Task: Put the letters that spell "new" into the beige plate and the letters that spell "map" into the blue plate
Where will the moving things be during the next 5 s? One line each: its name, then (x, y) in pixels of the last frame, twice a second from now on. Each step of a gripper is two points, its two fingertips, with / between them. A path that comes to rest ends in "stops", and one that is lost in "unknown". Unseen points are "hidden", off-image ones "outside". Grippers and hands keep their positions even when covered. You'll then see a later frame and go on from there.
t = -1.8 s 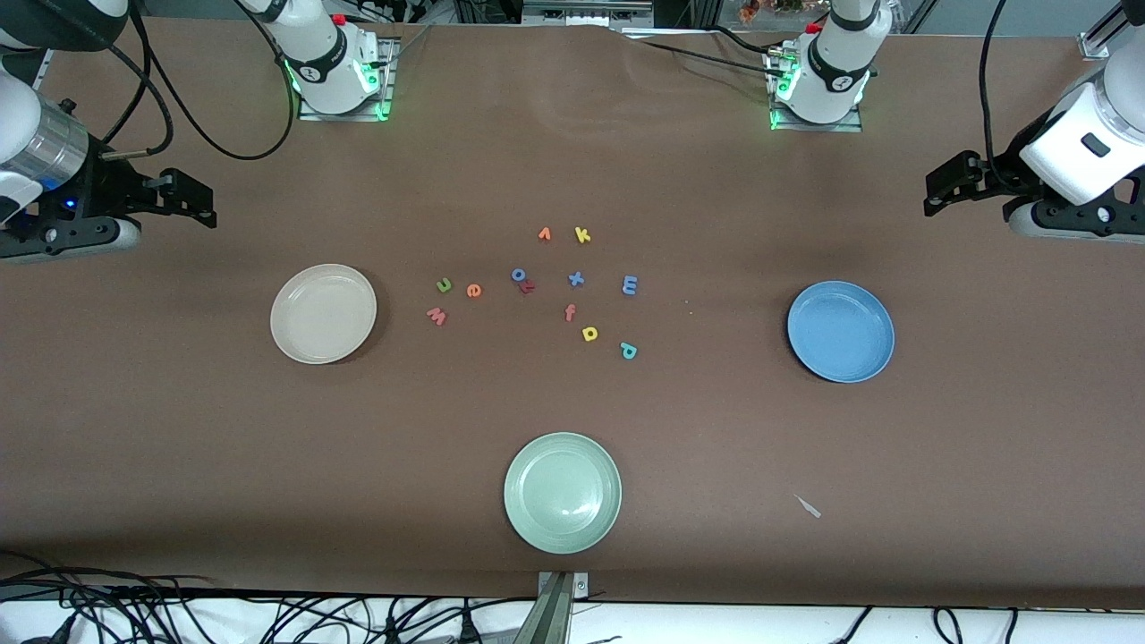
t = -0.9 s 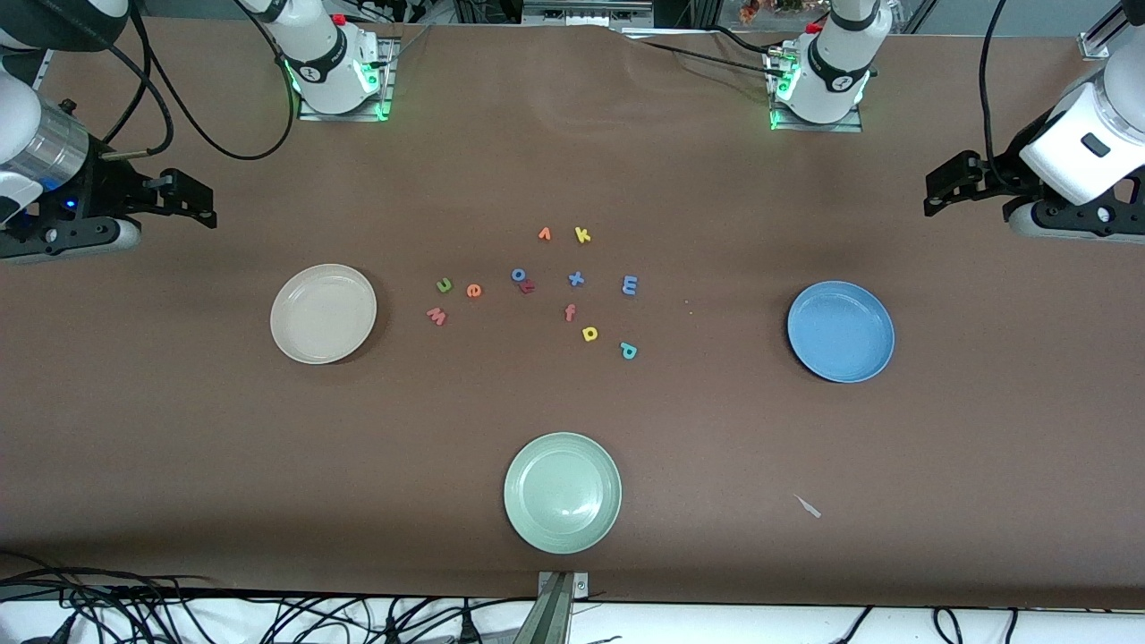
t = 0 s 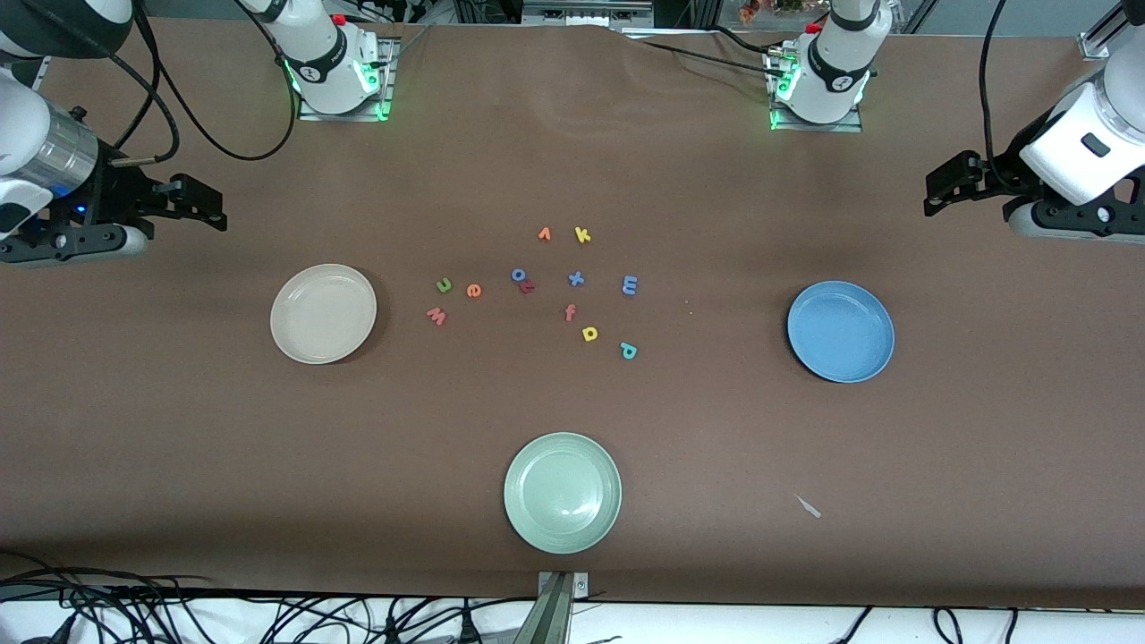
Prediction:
robot's left gripper: (928, 208)/(1001, 213) (928, 208)/(1001, 213) (928, 208)/(1001, 213) (913, 217)/(984, 223) (859, 236)/(925, 246) (829, 269)/(892, 280) (749, 300)/(806, 305) (676, 311)/(727, 314) (626, 293)/(674, 291) (604, 273)/(643, 275) (609, 277)/(642, 280)
robot's right gripper: (157, 238)/(223, 229) (209, 250)/(272, 244) (334, 259)/(392, 259) (380, 260)/(433, 263) (403, 257)/(451, 262) (421, 270)/(466, 278) (419, 279)/(462, 287) (415, 284)/(457, 292) (419, 285)/(454, 292) (424, 287)/(452, 293) (431, 284)/(459, 290)

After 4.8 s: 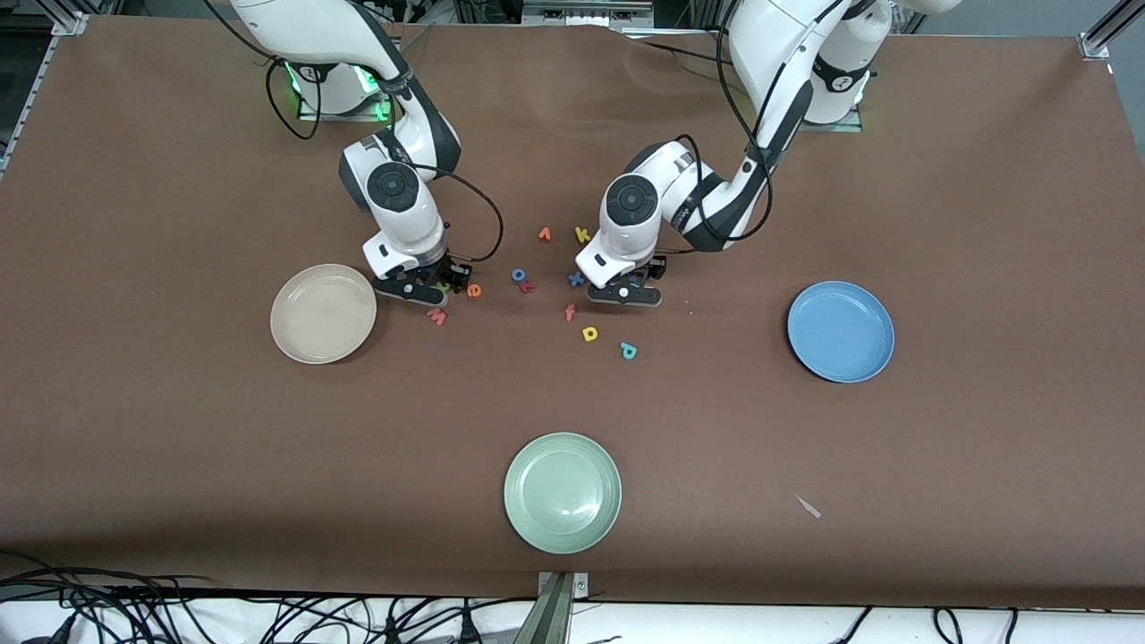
green letter n: (444, 284) (444, 284) (444, 284) hidden hidden hidden (358, 299) (358, 299) hidden hidden hidden
robot's left gripper: (607, 275)/(641, 278) (611, 280)/(639, 283) (618, 283)/(631, 284) (660, 293)/(674, 296) (763, 303)/(777, 307) (837, 309)/(850, 313) (841, 317)/(859, 324) (812, 311)/(860, 328) (724, 311)/(775, 318) (659, 334)/(706, 327) (642, 339)/(688, 331)
robot's right gripper: (430, 284)/(458, 291) (432, 285)/(458, 291) (436, 287)/(456, 291) (438, 289)/(451, 292) (377, 302)/(393, 303) (328, 311)/(345, 309) (327, 308)/(359, 306) (387, 301)/(419, 302) (409, 315)/(439, 318) (419, 319)/(448, 325) (418, 317)/(449, 324)

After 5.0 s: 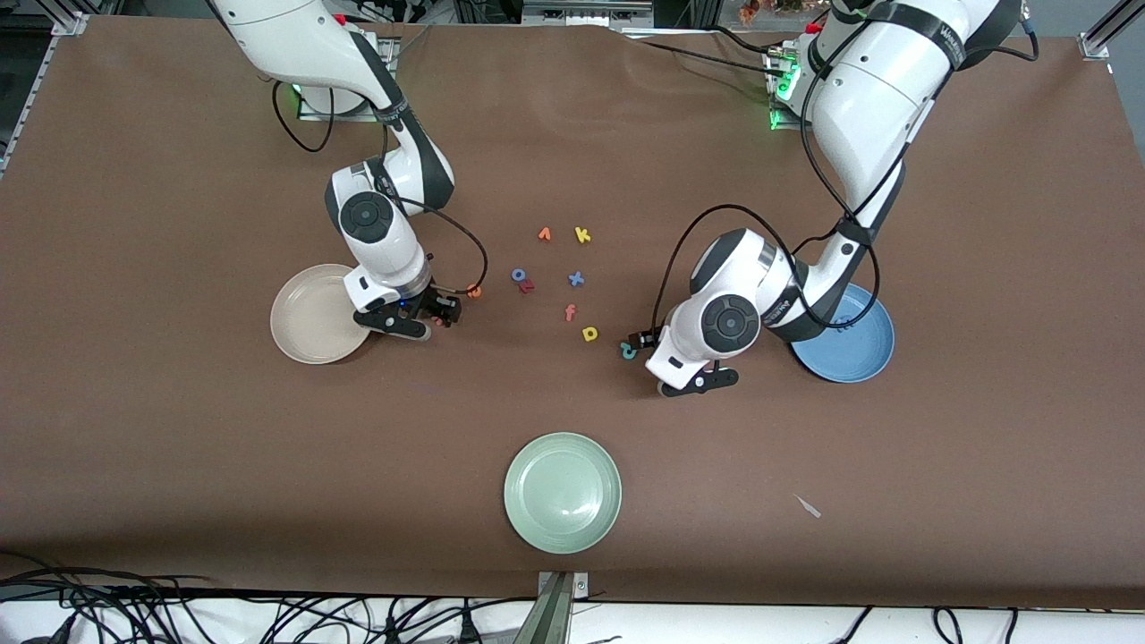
pink letter w: (436, 317) (436, 317) (436, 317) (436, 317) (414, 321) (340, 309) (310, 294) hidden (309, 293) stops
robot's left gripper: (643, 339)/(688, 331) (616, 344)/(662, 334) (610, 354)/(655, 343) (610, 356)/(653, 345) (605, 356)/(648, 345) (606, 357)/(648, 346) (607, 355)/(644, 346) (610, 349)/(636, 344) (625, 349)/(638, 346) (695, 342)/(710, 340) (792, 327)/(807, 328)
robot's right gripper: (418, 317)/(449, 324) (422, 312)/(453, 319) (424, 313)/(453, 320) (428, 317)/(448, 321) (417, 321)/(435, 324) (335, 318)/(356, 318) (294, 292)/(318, 290) (345, 292)/(375, 291) (432, 290)/(462, 293) (455, 295)/(484, 299) (462, 295)/(489, 299)

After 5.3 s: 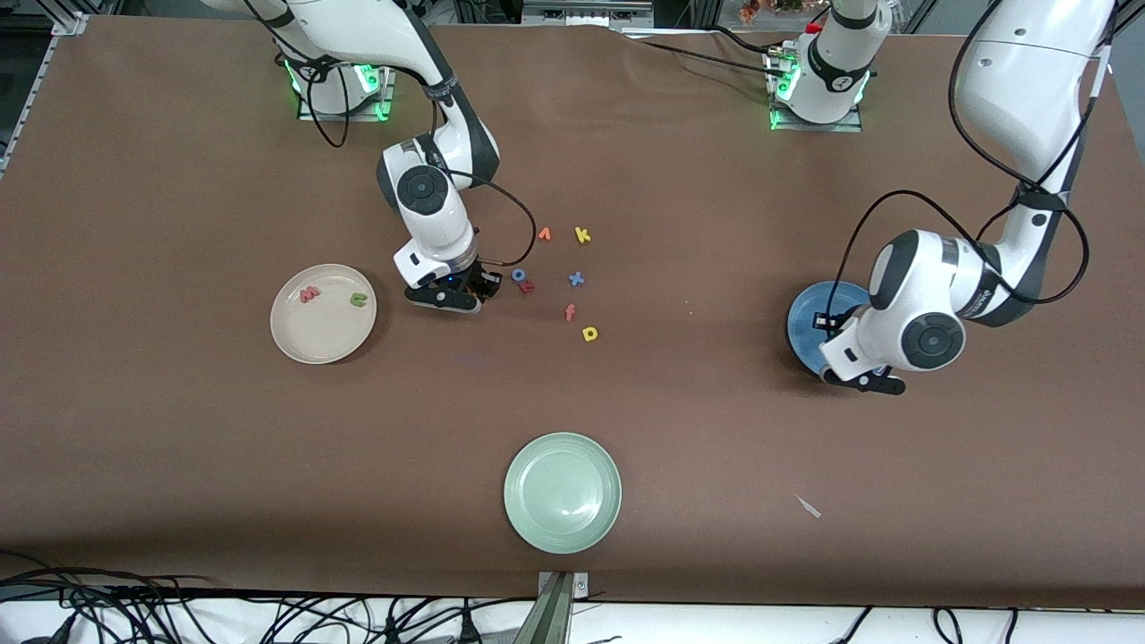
orange letter e: (474, 290) hidden hidden hidden (338, 299) stops
robot's left gripper: (828, 321)/(843, 323) (806, 316)/(845, 323) (727, 323)/(779, 326) (618, 325)/(667, 325) (576, 343)/(622, 333) (571, 335)/(606, 326) (575, 335)/(605, 329) (584, 335)/(598, 332) (652, 335)/(667, 334) (786, 337)/(802, 340) (818, 318)/(832, 321)
robot's right gripper: (466, 297)/(484, 300) (441, 306)/(454, 307) (332, 315)/(346, 312) (309, 300)/(336, 294) (306, 308)/(336, 302) (302, 305)/(336, 299) (264, 294)/(308, 286) (191, 264)/(246, 253) (169, 226)/(237, 213) (163, 235)/(231, 222) (141, 235)/(213, 224)

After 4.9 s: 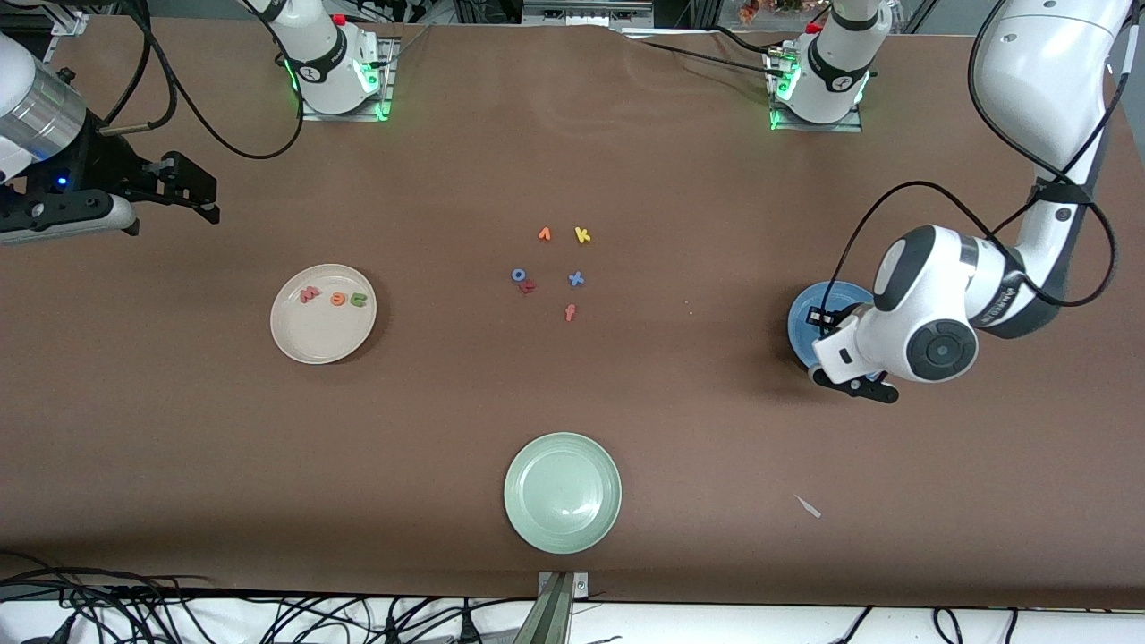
robot's left gripper: (823, 318)/(838, 322) (806, 315)/(831, 322) (833, 317)/(888, 330) (886, 302)/(956, 315) (902, 278)/(974, 284) (905, 252)/(972, 254) (904, 247)/(971, 249) stops

